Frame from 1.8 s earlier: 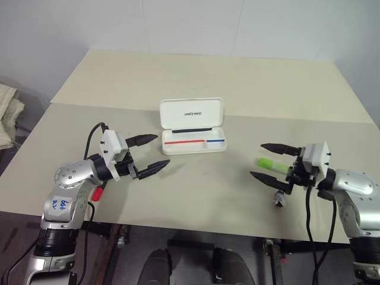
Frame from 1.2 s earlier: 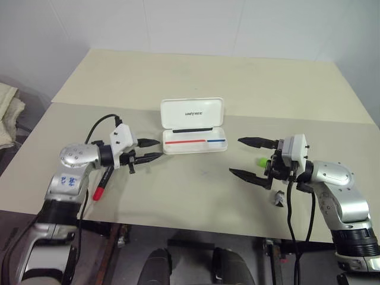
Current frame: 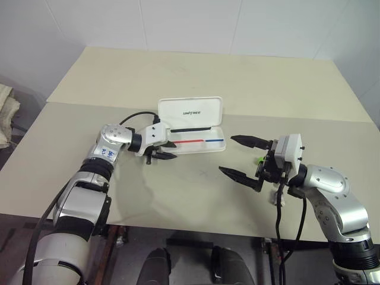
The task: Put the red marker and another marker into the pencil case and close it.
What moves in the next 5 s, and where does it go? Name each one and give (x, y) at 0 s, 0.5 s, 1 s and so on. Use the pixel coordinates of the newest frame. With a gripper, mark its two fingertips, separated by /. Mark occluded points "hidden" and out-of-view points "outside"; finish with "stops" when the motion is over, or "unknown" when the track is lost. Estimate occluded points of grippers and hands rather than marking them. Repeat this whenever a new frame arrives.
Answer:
white pencil case: (192, 125) (197, 130) (204, 136) (212, 148) (212, 152) (211, 150) stops
red-capped black marker: hidden hidden hidden hidden (106, 179) (106, 179) hidden (106, 179) (106, 178) (110, 171) (120, 158)
left gripper: (176, 147)/(177, 156) (181, 152)/(181, 160) (183, 160)/(184, 165) (188, 172)/(188, 176) (193, 175)/(192, 186) (181, 168)/(185, 187) (149, 156)/(166, 174) (105, 157)/(132, 170) (94, 167)/(121, 174) (98, 165)/(120, 170) (116, 152)/(128, 157)
right gripper: (230, 137)/(218, 167) (233, 135)/(222, 166) (236, 135)/(226, 166) (237, 136)/(228, 168) (237, 139)/(228, 170) (235, 140)/(226, 170) (227, 141)/(221, 172) (223, 143)/(219, 173) (228, 143)/(225, 174) (231, 143)/(228, 174) (232, 142)/(228, 173)

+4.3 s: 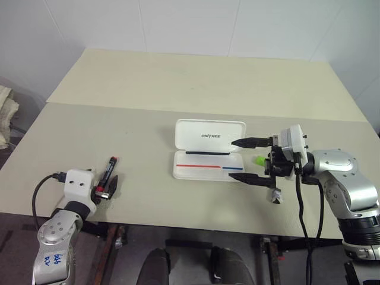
white pencil case: (211, 150) (209, 150) (208, 150) (208, 150) (208, 151) (209, 152) (209, 154) (209, 154) (204, 154) (201, 154) (199, 154)
red-capped black marker: (106, 177) (116, 163) (133, 151) (175, 147) (208, 154) (208, 158) (208, 160) (206, 160) (202, 160) (199, 159) (197, 159)
green highlighter: (276, 166) (275, 165) (275, 165) (275, 165) (275, 165) (275, 165) (275, 165) (275, 165) (271, 163) (266, 167) (254, 157)
small black and white eraser: (277, 196) (277, 196) (277, 196) (277, 196) (277, 196) (277, 196) (277, 196) (277, 196) (273, 193) (268, 190) (267, 189)
left gripper: (91, 170)/(118, 175) (109, 158)/(125, 162) (132, 146)/(139, 151) (176, 142)/(179, 150) (209, 149)/(211, 158) (211, 146)/(213, 164) (208, 144)/(208, 172) (203, 148)/(201, 180) (175, 149)/(173, 184) (167, 151)/(166, 186) (163, 152)/(162, 186)
right gripper: (231, 143)/(228, 175) (232, 142)/(228, 174) (236, 141)/(231, 172) (253, 141)/(242, 171) (266, 144)/(249, 173) (267, 141)/(249, 170) (271, 138)/(256, 166) (275, 140)/(266, 165) (268, 152)/(265, 173) (261, 161)/(258, 170) (250, 151)/(247, 161)

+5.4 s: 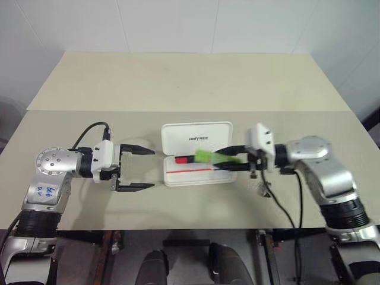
white pencil case: (199, 154) (202, 154) (202, 154) (203, 155) (204, 155) stops
red-capped black marker: (197, 159) (200, 159) (201, 160) (202, 162) (203, 163) stops
green highlighter: (218, 159) (197, 171) (196, 175) (196, 176) (196, 177) stops
small black and white eraser: (267, 189) (270, 191) (270, 191) (271, 192) (272, 193) hidden (275, 194) (274, 193) (266, 185) (239, 162) (234, 173)
left gripper: (156, 153)/(154, 185) (154, 159)/(155, 190) (152, 159)/(154, 190) (158, 158)/(160, 190) (164, 159)/(166, 190) (173, 160)/(175, 192) (182, 160)/(182, 191) (178, 156)/(178, 188) (177, 155)/(177, 186) (175, 154)/(176, 185) (170, 154)/(174, 185)
right gripper: (214, 152)/(213, 165) (192, 164)/(192, 177) (190, 169)/(191, 180) (204, 160)/(201, 176) (221, 147)/(213, 170) (268, 156)/(248, 173) (287, 180)/(259, 185) (278, 186)/(259, 189) (266, 179)/(259, 181) (235, 157)/(230, 163) (226, 169)/(224, 176)

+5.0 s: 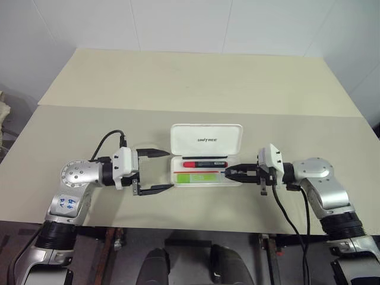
white pencil case: (207, 155) (207, 155) (207, 155) (208, 155) (208, 155) (208, 157) (210, 167) (210, 171) stops
left gripper: (170, 154)/(174, 185) (167, 154)/(172, 185) (167, 151)/(172, 182) (165, 145)/(169, 166) (163, 138)/(165, 147) (169, 133)/(170, 135) (186, 143)/(187, 145) (202, 160)/(202, 163) (213, 172)/(213, 175) (200, 162)/(202, 170) (178, 149)/(180, 164)
right gripper: (226, 169)/(224, 176) (225, 168)/(225, 183) (223, 156)/(223, 183) (235, 148)/(233, 177) (245, 142)/(241, 171) (250, 138)/(246, 168) (251, 141)/(246, 170) (263, 151)/(260, 180) (262, 149)/(255, 178) (253, 145)/(246, 174) (246, 142)/(239, 171)

